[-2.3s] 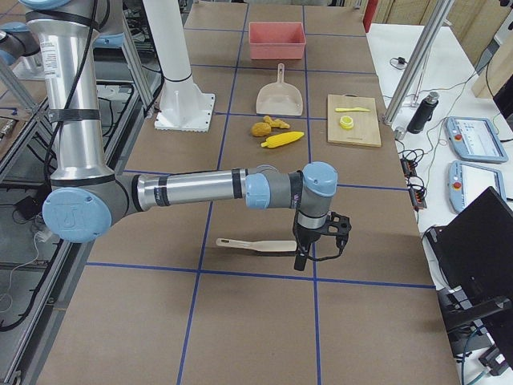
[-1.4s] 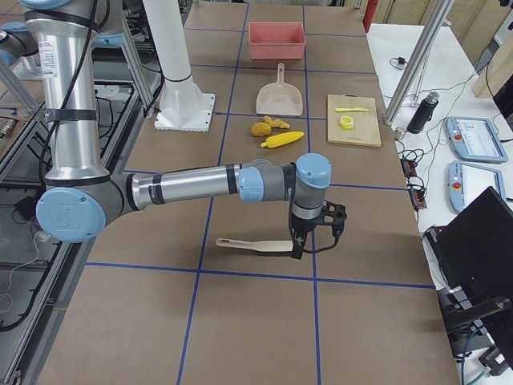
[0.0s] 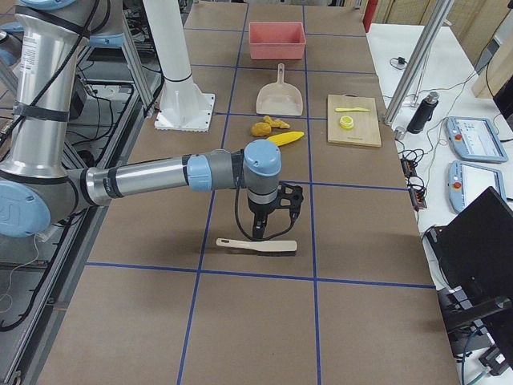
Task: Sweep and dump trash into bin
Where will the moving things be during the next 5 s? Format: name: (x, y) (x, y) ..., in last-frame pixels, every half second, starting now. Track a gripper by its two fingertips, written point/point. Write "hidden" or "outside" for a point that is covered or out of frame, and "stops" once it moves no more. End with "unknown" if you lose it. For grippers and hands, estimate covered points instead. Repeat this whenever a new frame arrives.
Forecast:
beige hand brush: (261, 246) (261, 246) (261, 246) (261, 246) (261, 246) (263, 233) (266, 214) (269, 194) (266, 172) (262, 151) (258, 143)
robot's left gripper: (287, 1)/(280, 7) (298, 29)/(286, 32) (297, 39)/(282, 42) (298, 36)/(283, 39) (299, 35)/(283, 38) (290, 47)/(274, 48) (293, 56)/(276, 56) (289, 70)/(272, 70) (285, 80)/(269, 79) (288, 83)/(272, 82) (289, 87)/(273, 86)
robot's right gripper: (265, 211)/(261, 237) (256, 234)/(250, 260) (255, 226)/(251, 249) (244, 228)/(240, 251) (236, 236)/(232, 258) (232, 242)/(231, 251) (235, 225)/(235, 232) (239, 188)/(239, 194) (236, 159)/(235, 165) (234, 147)/(234, 152) (228, 139)/(228, 144)

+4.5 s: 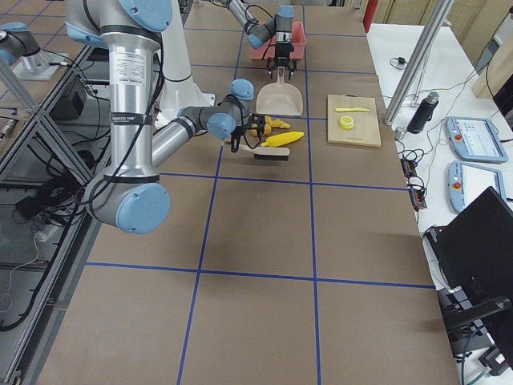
beige hand brush: (262, 152) (258, 143) (254, 135) (252, 127) (254, 121) (256, 115) (260, 109) (268, 109) (279, 116) (289, 127) (298, 129)
yellow corn cob: (283, 140) (285, 136) (286, 133) (288, 130) (290, 128) (292, 127) (293, 126) (298, 127) (306, 128) stops
brown potato: (261, 129) (260, 126) (260, 123) (260, 120) (260, 115) (261, 110) (263, 102) stops
ginger root: (277, 123) (275, 122) (274, 121) (273, 120) hidden hidden hidden hidden hidden (281, 114) (283, 114)
robot's right gripper: (234, 147)/(234, 152) (229, 140)/(229, 144) (223, 135)/(223, 140) (225, 124)/(225, 128) (228, 118)/(229, 122) (231, 112)/(231, 117) (235, 105)/(235, 109) (242, 102)/(241, 106) (253, 108)/(252, 112) (262, 121)/(262, 126) (274, 127)/(274, 131)

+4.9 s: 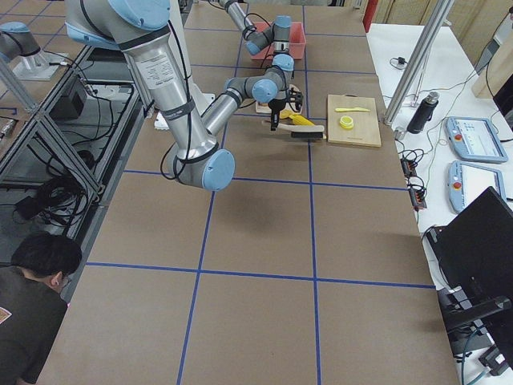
beige hand brush: (298, 130) (296, 125) (290, 118) (283, 109) (278, 101) (274, 93) (280, 100) (288, 111) (295, 121) (286, 111) (284, 110)
yellow corn cob: (307, 125) (305, 122) (302, 118) (299, 114) (296, 109) (295, 104) (294, 102) (293, 101) (295, 105) (293, 100) (291, 99)
ginger root: (283, 114) (281, 114) (278, 113) (275, 111) (272, 109) (270, 106) (272, 104) (274, 103) (271, 106) (277, 103) (277, 102)
robot's right gripper: (272, 127)/(272, 131) (272, 125)/(272, 129) (267, 114)/(267, 118) (260, 105)/(260, 109) (252, 99)/(252, 102) (250, 89)/(249, 93) (248, 88)/(247, 91) (263, 110)/(263, 114) (272, 120)/(272, 124) (263, 107)/(262, 111) (258, 99)/(257, 103)

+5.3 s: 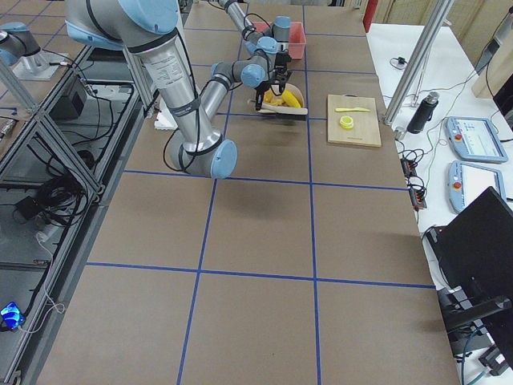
beige hand brush: (282, 110) (286, 135) (288, 160) (279, 187) (269, 214) (259, 233) (257, 237) (256, 242) stops
beige dustpan: (281, 95) (281, 94) (282, 92) (290, 78) (298, 64) (300, 41) (296, 27) (291, 13) (286, 7) stops
yellow corn cob: (290, 99) (291, 97) (292, 95) (301, 79) (311, 64) (312, 40) (303, 25) (295, 11) (279, 21) hidden hidden
brown potato: (268, 96) hidden hidden hidden (283, 65) (285, 45) (281, 30) (278, 15) (274, 11) (277, 10) (281, 8)
ginger root: (277, 101) hidden hidden hidden (290, 71) (292, 49) (288, 36) (283, 22) (273, 30) hidden hidden
robot's left gripper: (278, 93)/(276, 93) (277, 93)/(277, 93) (277, 91)/(277, 91) (283, 80)/(283, 80) (292, 63)/(292, 63) (296, 39)/(295, 39) (295, 18)/(295, 18) (284, 5)/(284, 5) outside outside outside
robot's right gripper: (258, 105)/(258, 110) (261, 126)/(261, 130) (262, 156)/(262, 161) (258, 183)/(257, 188) (239, 208)/(238, 215) (230, 231)/(229, 238) (228, 238)/(227, 245) (229, 233)/(227, 249) (237, 226)/(233, 250) (239, 236)/(238, 261) (241, 246)/(241, 273)

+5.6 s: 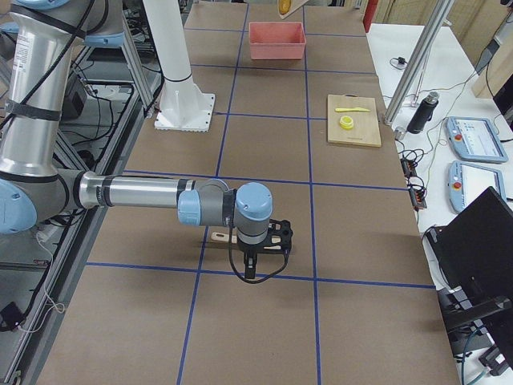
beige dustpan: (292, 3) (292, 4) (292, 5) (294, 23) (294, 26) (294, 23) (293, 20) hidden hidden hidden hidden
brown potato: (285, 5) (282, 7) (279, 10) (278, 28) (278, 32) (278, 29) (279, 28) (282, 29) (286, 30) (282, 32) (277, 35)
robot's left gripper: outside outside (282, 5)/(281, 5) (283, 24)/(283, 24) (285, 54)/(285, 54) (285, 42)/(285, 42) (285, 10)/(285, 10) outside outside outside outside
robot's right gripper: (251, 246)/(250, 273) (256, 251)/(257, 278) (260, 250)/(261, 277) (259, 248)/(260, 274) (258, 243)/(259, 270) stops

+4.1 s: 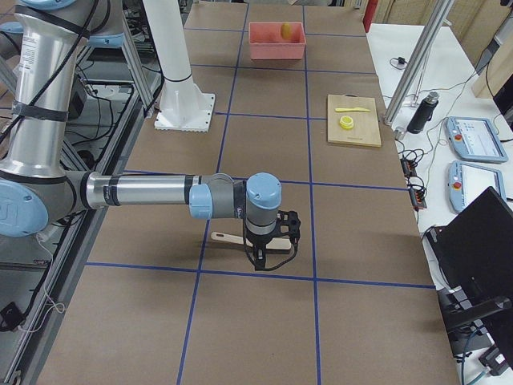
beige dustpan: hidden hidden hidden (290, 16) (280, 49) (271, 80) (275, 86) (279, 91) (281, 93) stops
brown potato: (286, 30) (281, 33) (276, 35) (273, 37) hidden hidden hidden hidden hidden hidden hidden
robot's left gripper: outside outside outside (286, 18)/(286, 18) (274, 62)/(274, 62) (271, 76)/(270, 76) (277, 81)/(276, 81) (279, 86)/(279, 85) (281, 88)/(280, 88) stops

